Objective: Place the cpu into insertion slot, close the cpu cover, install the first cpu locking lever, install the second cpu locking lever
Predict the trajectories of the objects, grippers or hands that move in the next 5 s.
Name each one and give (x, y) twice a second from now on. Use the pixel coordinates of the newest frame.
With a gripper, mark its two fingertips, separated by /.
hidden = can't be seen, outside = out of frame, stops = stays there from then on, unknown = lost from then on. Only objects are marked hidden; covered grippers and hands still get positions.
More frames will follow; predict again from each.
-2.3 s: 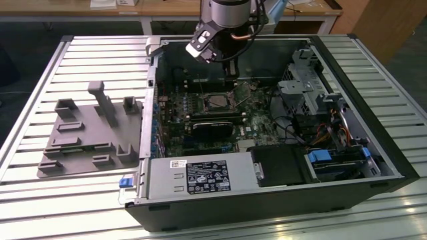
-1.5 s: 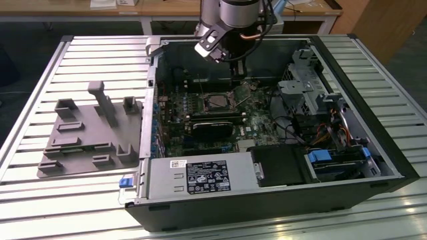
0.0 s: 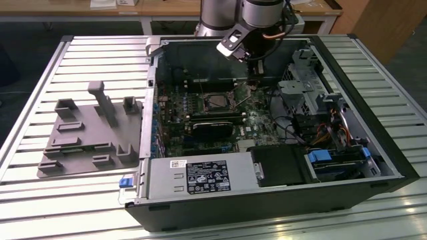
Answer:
gripper: (250, 87)/(250, 87) (254, 87)/(254, 87) (254, 89)/(254, 89) (254, 91)/(254, 91) (254, 92)/(254, 91) (254, 92)/(254, 92) (250, 92)/(250, 92) (247, 92)/(247, 92) (246, 92)/(246, 92) (243, 92)/(243, 92) (238, 92)/(237, 92)

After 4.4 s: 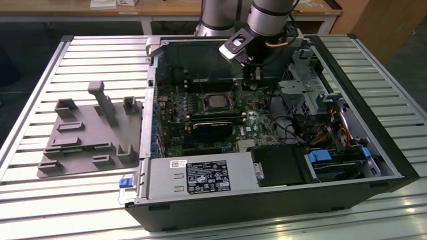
metal cpu locking lever: (238, 99) (236, 99) (235, 99) (234, 99) (232, 99) (231, 99) (229, 100) (228, 100) stops
gripper: (244, 92)/(244, 92) (238, 92)/(238, 92) (235, 92)/(235, 92) (233, 93)/(233, 92) (232, 93)/(232, 93) (228, 93)/(228, 93) (225, 94)/(225, 94) (224, 95)/(224, 95) (221, 96)/(221, 96) (218, 97)/(218, 97) (217, 97)/(217, 97)

